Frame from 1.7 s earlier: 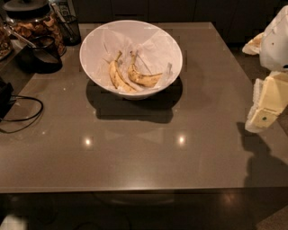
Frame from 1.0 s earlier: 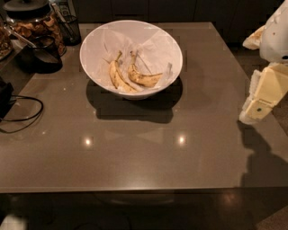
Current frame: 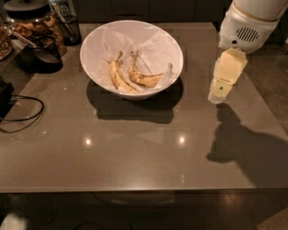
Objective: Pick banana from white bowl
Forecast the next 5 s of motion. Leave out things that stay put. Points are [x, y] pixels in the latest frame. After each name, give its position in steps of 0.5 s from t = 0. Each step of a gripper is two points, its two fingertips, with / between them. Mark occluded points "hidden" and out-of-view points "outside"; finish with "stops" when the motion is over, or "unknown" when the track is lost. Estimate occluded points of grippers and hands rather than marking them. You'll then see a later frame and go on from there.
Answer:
robot gripper: [215, 101]/[213, 87] [209, 97]/[208, 83] [190, 87]/[190, 74] [173, 79]/[173, 66] [164, 75]/[164, 61] [152, 71]/[153, 57] [146, 69]/[147, 55] [144, 70]/[145, 56] [144, 75]/[145, 61] [142, 79]/[144, 64] [141, 83]/[143, 67]

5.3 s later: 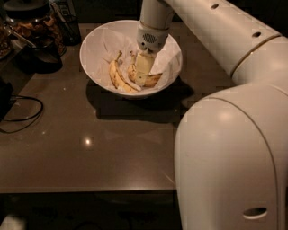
curved spotted banana: [141, 76] [141, 76] [141, 76] [141, 76] [141, 76] [141, 76] [142, 75] [146, 73] [148, 71] [147, 69] [146, 62]
white paper-lined bowl: [131, 59] [131, 59] [131, 59] [131, 59] [131, 59] [131, 59] [131, 59] [137, 58] stops
slender yellow banana: [119, 76] [119, 76] [119, 76] [119, 76] [119, 76] [119, 76] [119, 76] [124, 76] stops
robot gripper: [140, 85]/[142, 69] [138, 86]/[141, 71] [138, 87]/[141, 71] [138, 87]/[141, 71] [138, 87]/[141, 71] [138, 87]/[141, 71] [148, 88]/[151, 75] [154, 86]/[155, 76] [157, 85]/[158, 77] [155, 82]/[157, 74] [152, 75]/[153, 66]

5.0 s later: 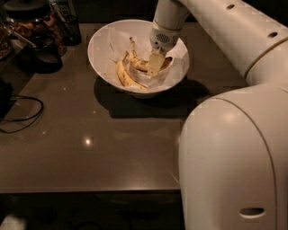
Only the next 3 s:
curved spotted banana: [146, 62] [147, 60] [151, 58] [154, 61] [155, 63] [155, 75] [157, 86]
robot gripper: [152, 75]/[153, 66] [152, 74]/[154, 65] [156, 74]/[158, 64] [159, 79]/[160, 69] [159, 81]/[161, 71] [159, 94]/[161, 83] [160, 109]/[162, 96]

